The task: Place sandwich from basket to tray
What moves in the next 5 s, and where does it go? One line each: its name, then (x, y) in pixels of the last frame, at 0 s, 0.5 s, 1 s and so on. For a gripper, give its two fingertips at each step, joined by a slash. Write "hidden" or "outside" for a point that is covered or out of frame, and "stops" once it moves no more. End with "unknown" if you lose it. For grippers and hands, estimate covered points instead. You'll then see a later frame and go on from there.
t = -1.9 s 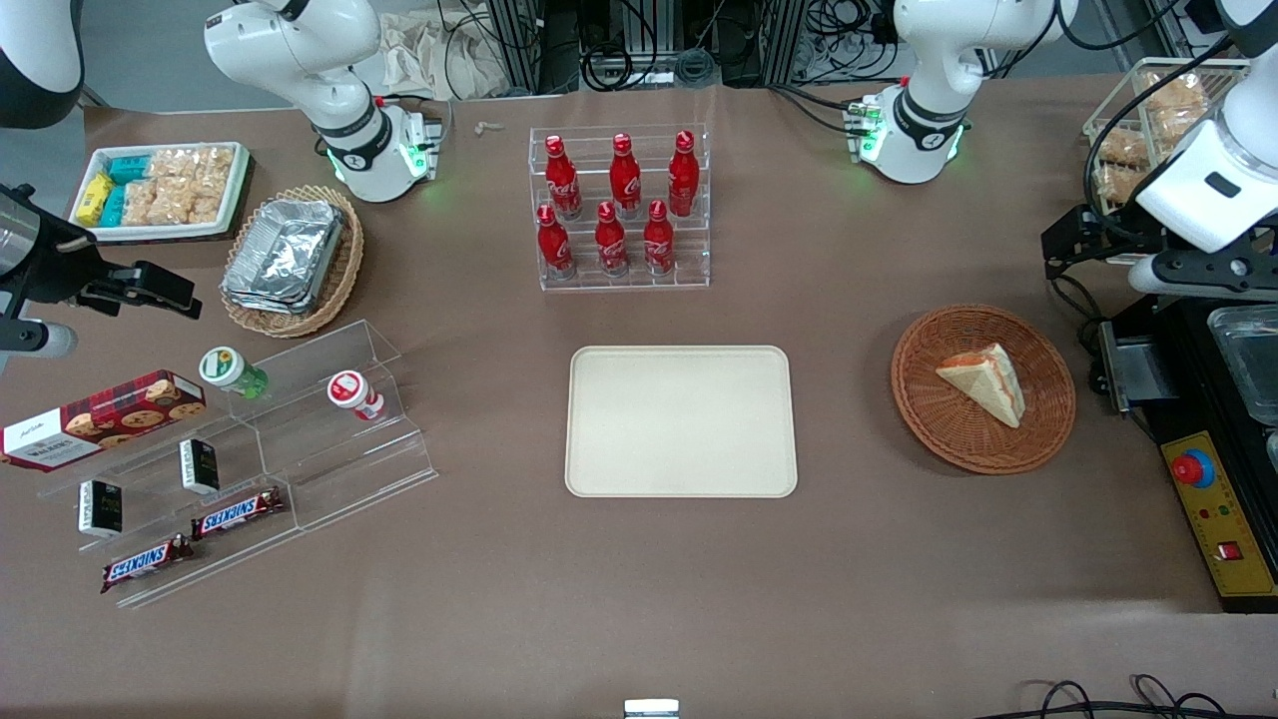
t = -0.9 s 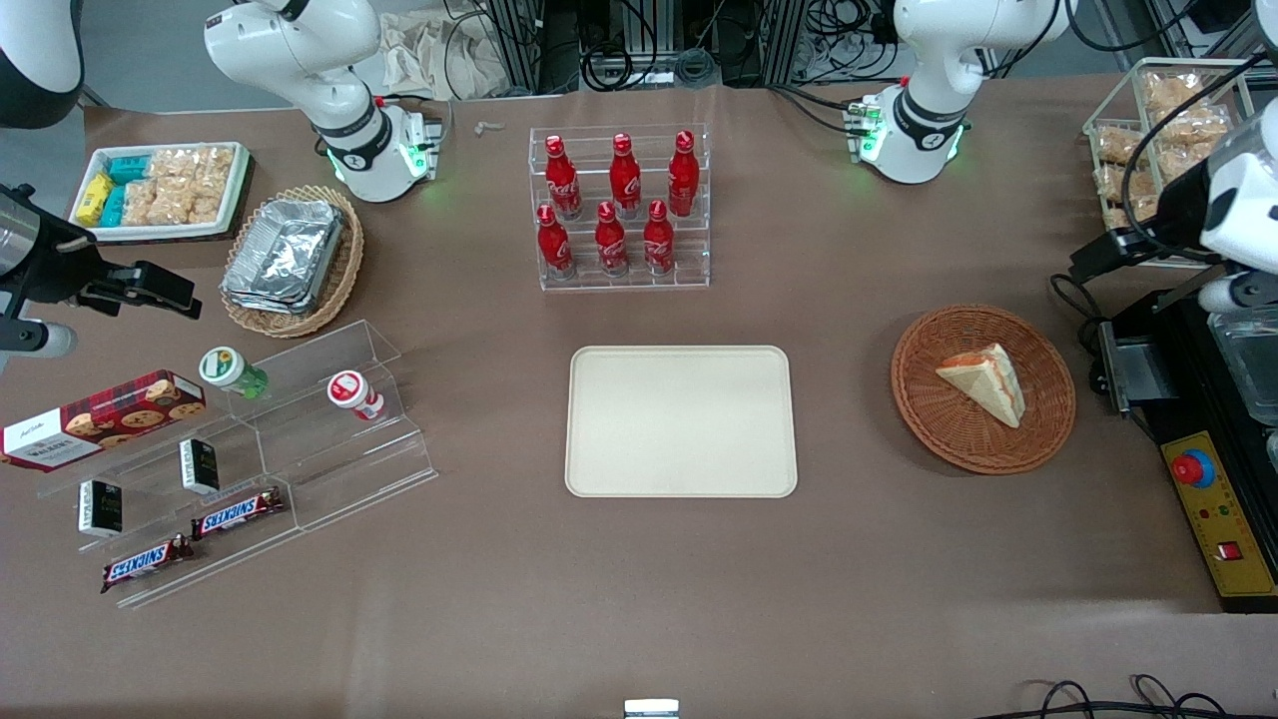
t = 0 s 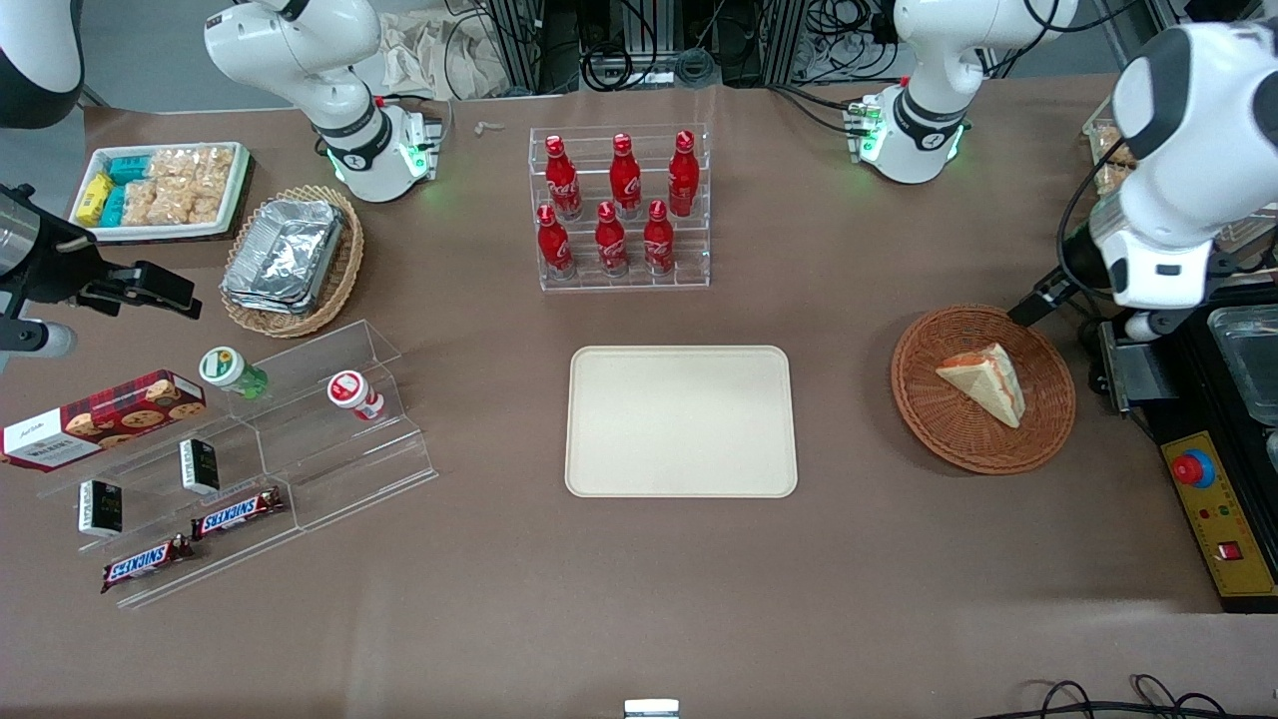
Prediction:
triangular sandwich: (986, 382) (986, 382) (986, 382) (986, 382) (986, 382) (986, 382) (987, 382) (992, 384) (1011, 374) (1017, 353) (972, 345)
right gripper: (1008, 314)/(1018, 326) (996, 337)/(1006, 349) (988, 354)/(999, 366) (980, 372)/(992, 384) (980, 374)/(992, 386) (974, 376)/(986, 390) (969, 381)/(981, 395) (975, 380)/(989, 394) (995, 368)/(1009, 382) (997, 336)/(1010, 351) (953, 327)/(972, 340)

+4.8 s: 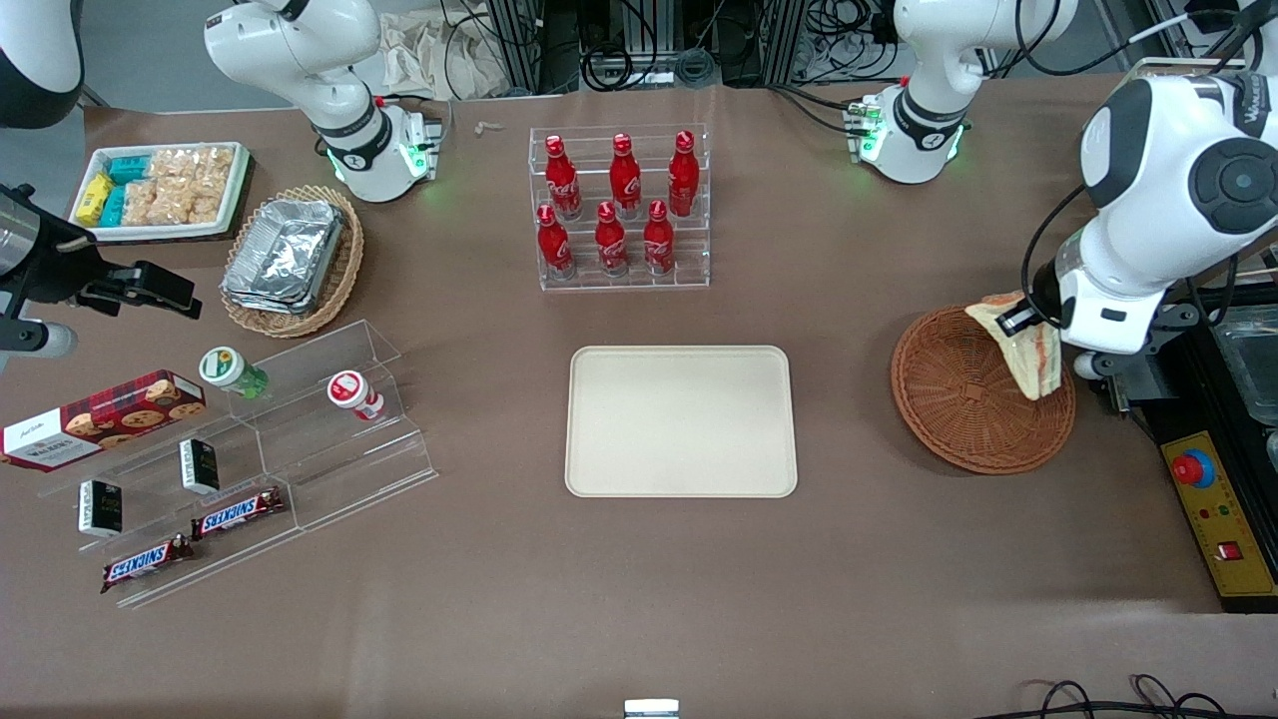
triangular sandwich: (1020, 342) (923, 348) (838, 364) (781, 397) (763, 413) stops
right gripper: (998, 320)/(1010, 336) (906, 336)/(934, 345) (821, 359)/(853, 365) (765, 395)/(797, 398) (747, 411)/(779, 413) (745, 413)/(777, 415) (748, 415)/(780, 417) (744, 413)/(783, 417) (739, 408)/(787, 414) (795, 374)/(822, 390) (887, 334)/(904, 353)

